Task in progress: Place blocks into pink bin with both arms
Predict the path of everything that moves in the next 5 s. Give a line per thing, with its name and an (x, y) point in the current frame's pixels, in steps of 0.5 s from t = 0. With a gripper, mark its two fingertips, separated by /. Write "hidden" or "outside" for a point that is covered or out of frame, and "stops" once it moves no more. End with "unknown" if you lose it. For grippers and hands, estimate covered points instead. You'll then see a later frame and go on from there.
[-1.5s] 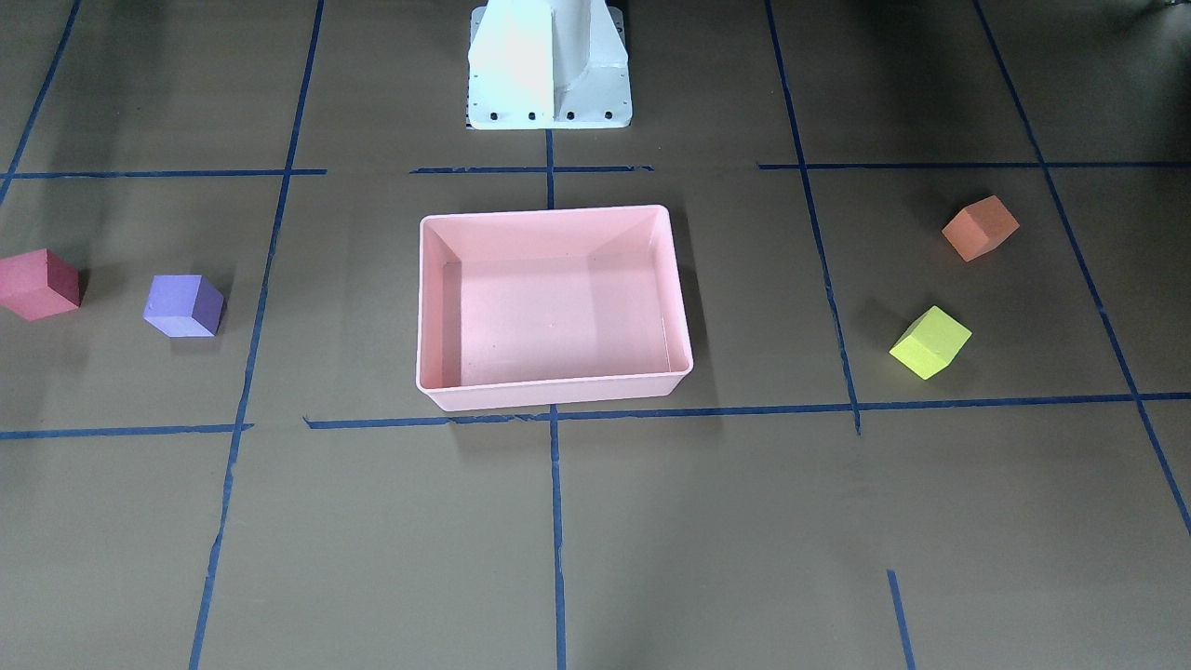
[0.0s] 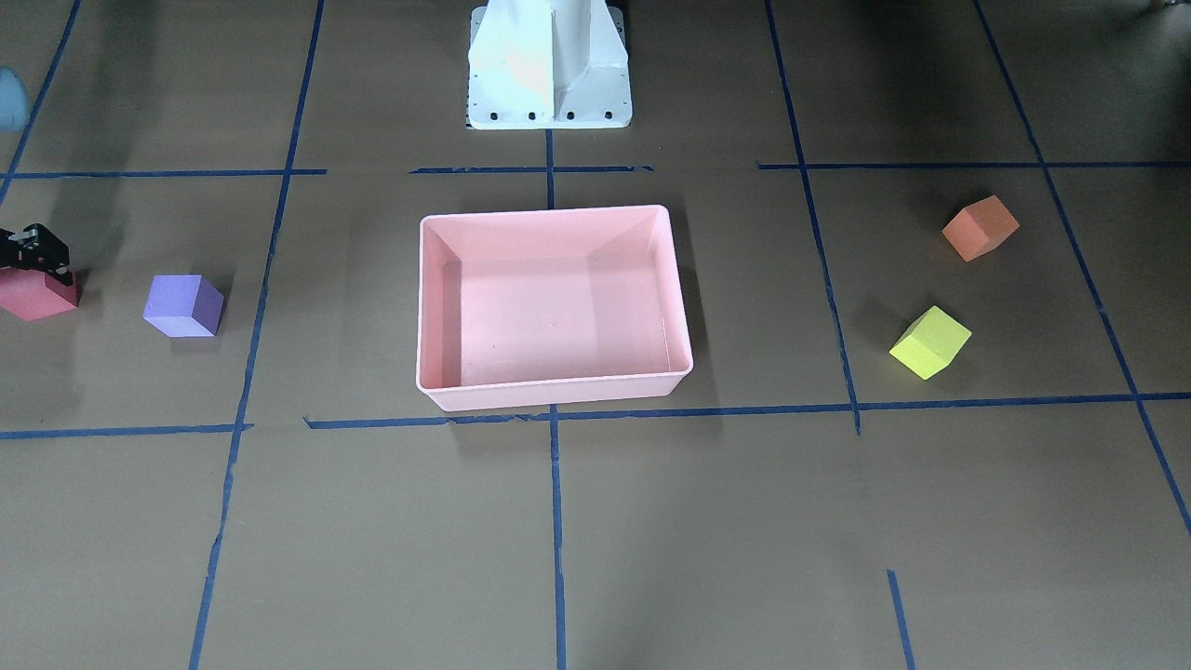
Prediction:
red block: (33, 290) (64, 295) (208, 282) (337, 277) (435, 278) (497, 279) stops
robot's left gripper: outside outside outside outside outside outside/(1145, 246) (1051, 326)/(986, 288) (986, 357)/(929, 313) (975, 360)/(921, 318) (953, 354)/(901, 314) (937, 353)/(894, 321)
robot's right gripper: (67, 281)/(13, 296) (91, 286)/(44, 300) (222, 278)/(172, 287) (442, 252)/(393, 251) (514, 244)/(455, 239) (500, 252)/(430, 247) (416, 266)/(339, 270) (368, 271)/(289, 278) (360, 271)/(281, 277) (355, 272)/(277, 278) (343, 275)/(264, 283)

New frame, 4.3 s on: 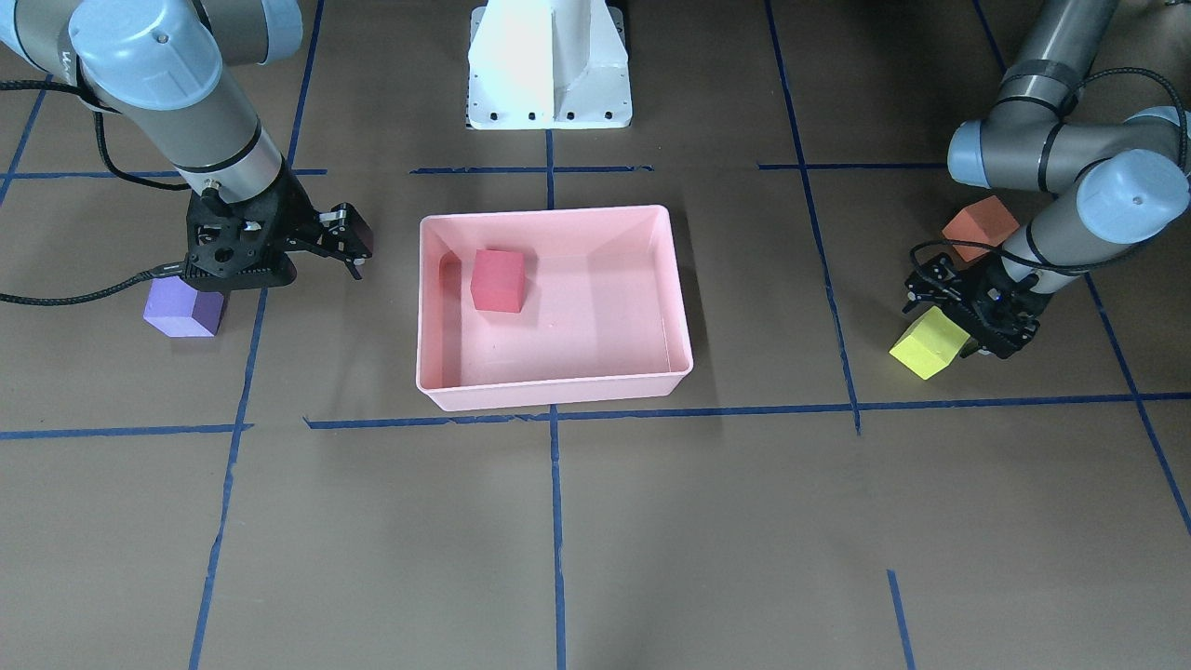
purple block: (182, 305) (182, 305) (182, 305) (182, 305) (182, 305) (182, 305) (182, 305) (191, 307) (214, 312) (237, 317) (291, 317)
yellow block: (930, 342) (920, 340) (906, 339) (854, 326) (758, 306) (663, 285) (636, 282) stops
robot's left gripper: (962, 356)/(909, 316) (945, 354)/(895, 317) (921, 350)/(890, 328) (881, 340)/(844, 323) (771, 296)/(729, 284) (670, 253)/(612, 242) (672, 248)/(600, 235) (672, 248)/(600, 235) (674, 248)/(602, 235) (681, 247)/(609, 234) (741, 247)/(672, 224)
robot's right gripper: (356, 271)/(278, 278) (352, 273)/(274, 279) (313, 280)/(232, 290) (213, 287)/(129, 305) (138, 257)/(53, 277) (134, 272)/(56, 288) (204, 291)/(133, 301) (210, 300)/(139, 307) (217, 305)/(152, 309) (232, 306)/(186, 312) (324, 316)/(276, 320)

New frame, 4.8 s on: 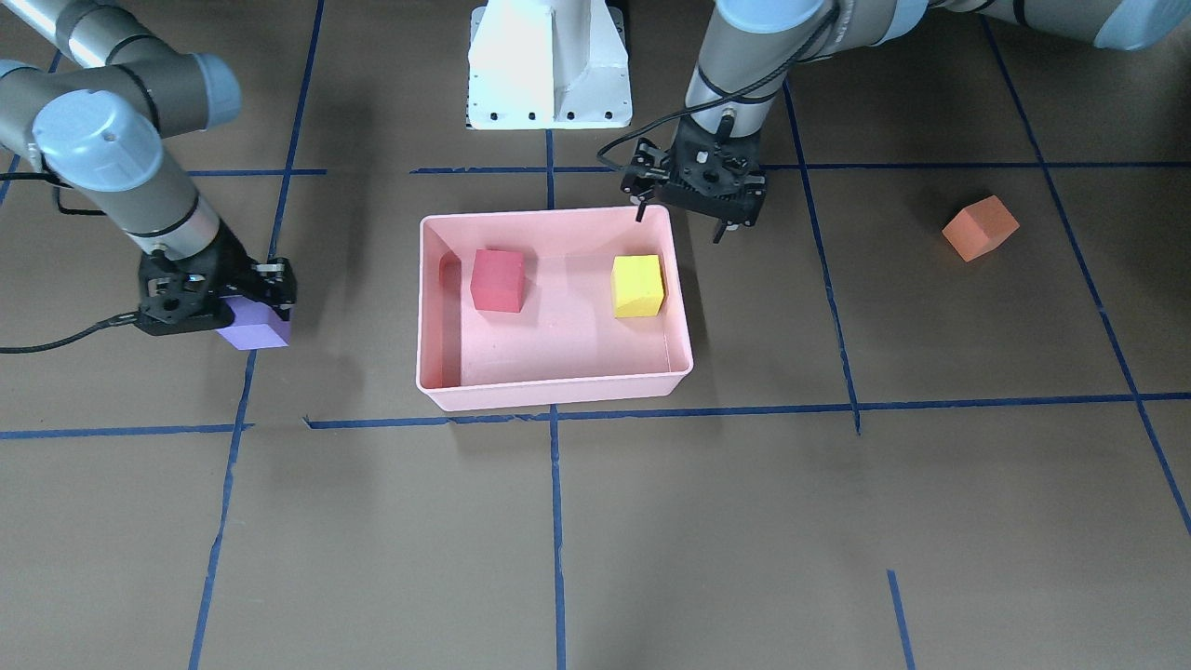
purple block: (251, 320) (350, 312) (449, 304) (506, 316) (517, 322) stops
robot's left gripper: (706, 247)/(635, 229) (824, 251)/(756, 220) (971, 243)/(902, 208) (1030, 229)/(964, 194) (1056, 209)/(990, 191) (1055, 190)/(997, 199) (1042, 199)/(989, 211) (1024, 213)/(972, 224) (1010, 227)/(959, 238) (1001, 230)/(951, 240) (983, 235)/(950, 240)
robot's right gripper: (281, 314)/(234, 319) (381, 309)/(332, 311) (489, 301)/(442, 299) (527, 292)/(457, 289) (520, 291)/(451, 288) (504, 287)/(435, 284) (498, 286)/(429, 283) (488, 286)/(419, 282) stops

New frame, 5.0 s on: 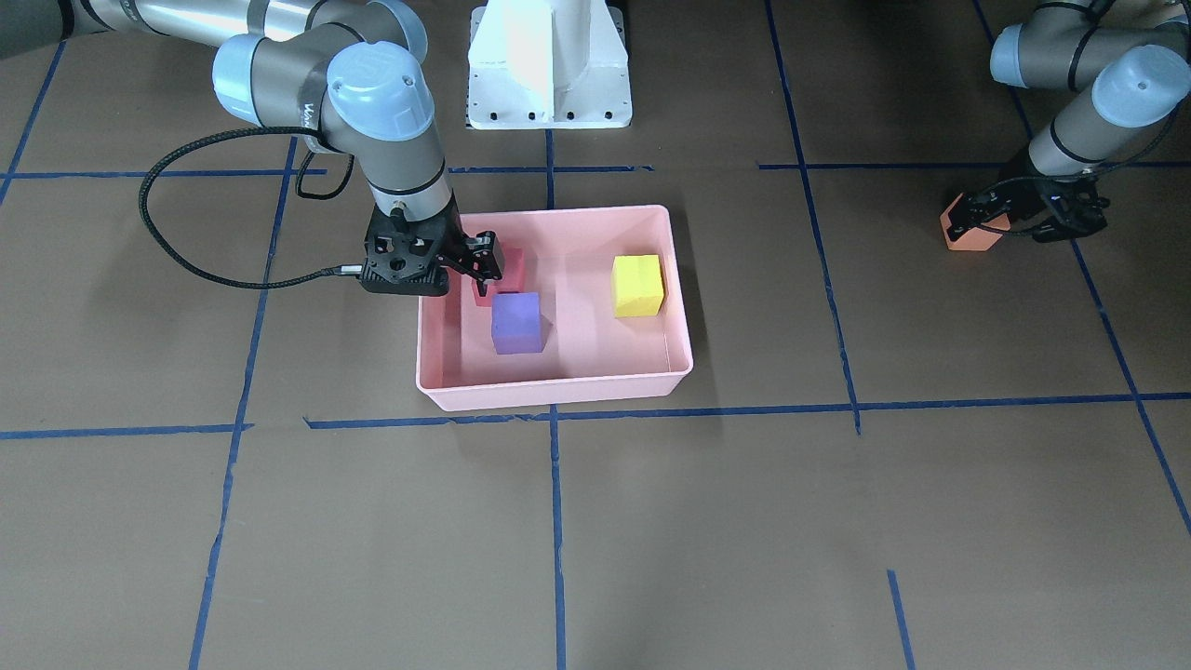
orange block: (973, 222) (925, 244) (845, 260) (707, 263) (638, 293) (600, 334) (577, 359) stops
robot's left gripper: (985, 235)/(951, 240) (949, 247)/(915, 247) (868, 288)/(831, 286) (735, 285)/(691, 286) (600, 277)/(553, 284) (629, 271)/(558, 281) (766, 265)/(693, 260) (1006, 275)/(928, 255) outside/(1154, 220) outside outside
robot's right gripper: (480, 289)/(412, 285) (473, 278)/(404, 276) (394, 289)/(319, 295) (219, 293)/(136, 311) (63, 263)/outside (32, 252)/outside outside outside outside stops

